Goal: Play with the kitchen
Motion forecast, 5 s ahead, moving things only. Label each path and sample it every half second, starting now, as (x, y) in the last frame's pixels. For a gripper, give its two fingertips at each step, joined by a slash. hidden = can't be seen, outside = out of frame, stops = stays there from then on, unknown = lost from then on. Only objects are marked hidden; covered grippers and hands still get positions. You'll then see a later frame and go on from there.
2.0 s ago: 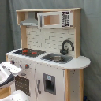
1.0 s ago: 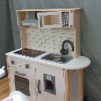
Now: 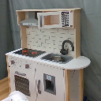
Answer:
white two-finger robot gripper: outside outside outside (0, 67)/(2, 77) (0, 67)/(5, 77) (1, 67)/(7, 77) (4, 68)/(9, 78) (9, 70)/(13, 80) (12, 72)/(15, 80) (18, 72)/(19, 82) (21, 72)/(22, 82)

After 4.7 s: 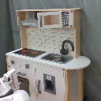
white toy oven door with window and gray handle: (22, 85) (22, 85) (22, 85) (22, 85) (22, 85) (20, 86) (17, 87) (15, 87) (12, 88) (11, 88) (11, 88)
white two-finger robot gripper: (20, 72)/(21, 82) (21, 72)/(22, 81) (22, 71)/(23, 80) (23, 72)/(24, 79) (23, 74)/(24, 76) (19, 75)/(20, 77) (16, 76)/(16, 78) (13, 76)/(13, 78) (10, 76)/(10, 78) (9, 75)/(9, 79) (9, 74)/(10, 79)

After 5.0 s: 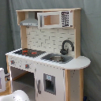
white two-finger robot gripper: (9, 74)/(10, 79) outside outside outside outside outside outside (7, 49)/(9, 61) (10, 51)/(11, 62) (12, 53)/(13, 64) (16, 56)/(15, 67)

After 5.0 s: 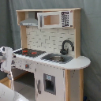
white two-finger robot gripper: (16, 56)/(15, 67) (19, 60)/(17, 70) (20, 62)/(19, 72) (22, 64)/(20, 73) (23, 66)/(21, 74) (22, 67)/(21, 76) (22, 69)/(21, 78) (22, 71)/(21, 80) (21, 72)/(21, 81) (21, 73)/(20, 82) (20, 73)/(20, 83)

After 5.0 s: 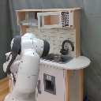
white toy oven door with window and gray handle: (12, 88) (9, 88) (6, 87) (5, 87) (5, 87) (5, 87) (5, 87) (5, 87) (5, 87) (5, 87) hidden
white two-finger robot gripper: (20, 73)/(20, 83) (16, 73)/(16, 83) (12, 74)/(12, 83) (8, 76)/(8, 84) (7, 76)/(7, 84) (9, 73)/(9, 82) (11, 70)/(11, 79) (11, 68)/(11, 77) (12, 64)/(11, 73) (12, 62)/(12, 70) (12, 60)/(11, 67)

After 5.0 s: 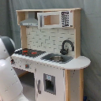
white two-finger robot gripper: (12, 60)/(11, 67) (12, 56)/(10, 63) (10, 52)/(9, 60) (8, 48)/(7, 57) (5, 46)/(5, 54) (3, 43)/(3, 51) (2, 39)/(3, 47) (1, 35)/(2, 44) (0, 32)/(2, 42) (0, 30)/(4, 41) (0, 29)/(5, 40)

